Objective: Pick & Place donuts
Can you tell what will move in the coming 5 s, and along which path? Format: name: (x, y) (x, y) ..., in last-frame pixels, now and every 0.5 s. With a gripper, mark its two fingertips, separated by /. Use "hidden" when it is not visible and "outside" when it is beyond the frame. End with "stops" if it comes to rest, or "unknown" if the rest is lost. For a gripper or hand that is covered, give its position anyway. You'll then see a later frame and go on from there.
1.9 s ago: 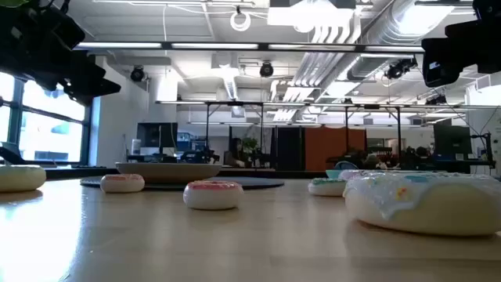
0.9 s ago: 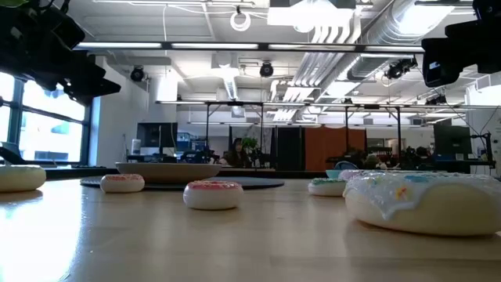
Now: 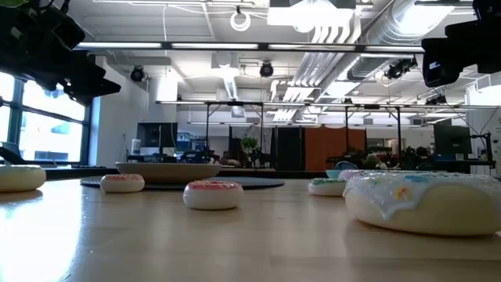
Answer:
large pale green iced donut: (8, 179) (8, 179) (8, 179) (8, 179) (8, 179) (8, 179) (8, 179) (8, 179) (8, 179) (20, 175) (34, 171)
robot's left gripper: (118, 92)/(103, 79) (124, 83)/(112, 70) (125, 79)/(113, 66) (119, 77)/(103, 58) (108, 46)/(98, 26) (76, 98)/(60, 78) (11, 132)/outside outside outside (11, 172)/outside outside
robot's right gripper: (446, 33)/(424, 44) (446, 33)/(424, 44) (446, 33)/(424, 44) (446, 33)/(424, 44) (440, 37)/(420, 46) (434, 33)/(416, 42) (409, 45)/(400, 52) stops

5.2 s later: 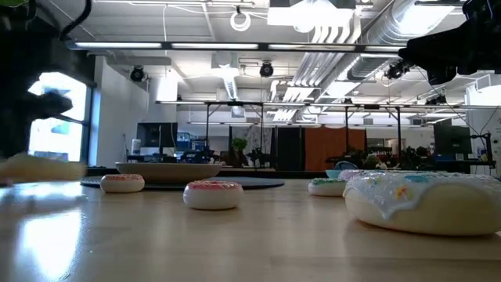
large pale green iced donut: (40, 169) (124, 121) (145, 146) (144, 153) (143, 159) stops
large pink iced donut: (371, 182) (371, 182) (371, 182) (371, 182) (371, 182) (371, 182) (370, 182) (340, 160) (261, 134) (199, 132) (183, 158)
robot's left gripper: (28, 152)/(25, 152) (117, 116)/(117, 116) (140, 138)/(140, 138) (143, 156)/(143, 157) (164, 136)/(165, 136) (199, 90)/(202, 88) (194, 94)/(197, 89) (195, 93)/(198, 88) (205, 48)/(207, 40) (192, 45)/(194, 35) (188, 49)/(189, 40)
robot's right gripper: (407, 46)/(399, 53) (404, 49)/(397, 56) (403, 58)/(397, 65) (397, 70)/(394, 75) (386, 60)/(382, 66) (377, 142)/(371, 141) (358, 179)/(357, 177) (340, 169)/(340, 170) (235, 89)/(236, 90) (185, 136)/(186, 136) (179, 159)/(182, 159)

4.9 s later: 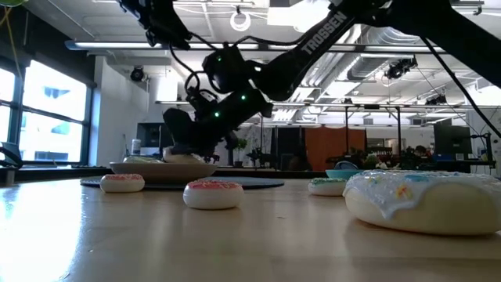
large white iced donut with sprinkles: (428, 203) (428, 203) (428, 203) (428, 203) (428, 203) (448, 207) (473, 211) (473, 211) (305, 148) (208, 119) (179, 126)
robot's left gripper: (189, 48)/(190, 39) (188, 48)/(189, 37) (189, 42)/(188, 29) (187, 38)/(184, 24) (184, 40)/(182, 26) (185, 41)/(183, 27) (185, 42)/(183, 28) (185, 42)/(183, 28) (185, 42)/(183, 27) (185, 41)/(183, 27) (182, 44)/(180, 30)
robot's right gripper: (175, 153)/(178, 153) (166, 150)/(175, 152) (199, 136)/(208, 134) (279, 111)/(282, 110) (382, 148)/(372, 155) (423, 178)/(406, 188) (443, 130)/(411, 149) (448, 190)/(415, 193) (344, 165)/(341, 168) (203, 88)/(203, 88) (180, 146)/(181, 146)

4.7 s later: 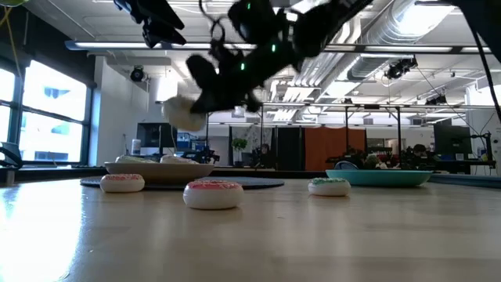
large white iced donut with sprinkles: (184, 114) (175, 135) (168, 152) (168, 155) (167, 158) stops
small green iced donut: (329, 187) (329, 187) (329, 187) (329, 187) (329, 187) (333, 180) (343, 163) (353, 146) (355, 146) (351, 165) (353, 172)
robot's left gripper: (184, 42)/(182, 28) (182, 44)/(180, 30) (182, 44)/(181, 30) (179, 46)/(177, 32) stops
robot's right gripper: (192, 112)/(192, 112) (181, 147)/(184, 148) (176, 143)/(187, 146) (212, 69)/(218, 77) (315, 133)/(318, 137) (337, 187)/(341, 188) (328, 185)/(329, 186) (346, 132)/(346, 132) (351, 151)/(351, 151) (354, 163)/(355, 163) (348, 163)/(356, 163)

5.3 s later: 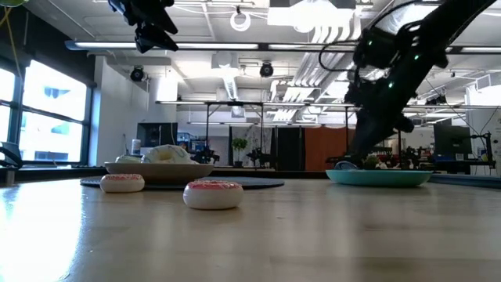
small yellow iced donut: hidden hidden hidden hidden hidden hidden hidden hidden hidden (374, 140) (361, 153)
robot's right gripper: (353, 149)/(360, 151) (459, 125)/(453, 138) outside outside outside outside outside outside outside (370, 137)/(370, 137) (351, 152)/(351, 152)

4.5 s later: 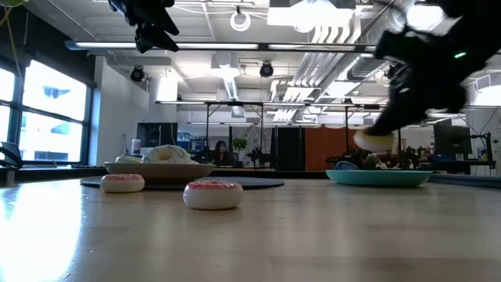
small yellow iced donut: (374, 140) (361, 153) (348, 167) hidden hidden hidden hidden hidden hidden hidden hidden
small red iced donut: (213, 195) (213, 195) (213, 195) (213, 195) (213, 195) (213, 195) (215, 195) (226, 189) (275, 160) (342, 142) (357, 166)
robot's left gripper: (177, 49)/(177, 34) (176, 49)/(176, 34) (176, 49)/(176, 34) (176, 49)/(176, 34) (178, 49)/(177, 34) (181, 55)/(181, 40) (180, 56)/(180, 41) (180, 56)/(179, 40) (145, 46)/(132, 24) (102, 30)/(88, 13) (94, 31)/(82, 18)
robot's right gripper: (370, 137)/(370, 137) (351, 152)/(351, 152) (345, 168)/(346, 168) (340, 165)/(347, 162) (286, 88)/(289, 97) (205, 108)/(208, 117) (204, 186)/(209, 181) (218, 194)/(222, 192) (259, 126)/(259, 126) (347, 151)/(347, 151) (352, 167)/(354, 167)

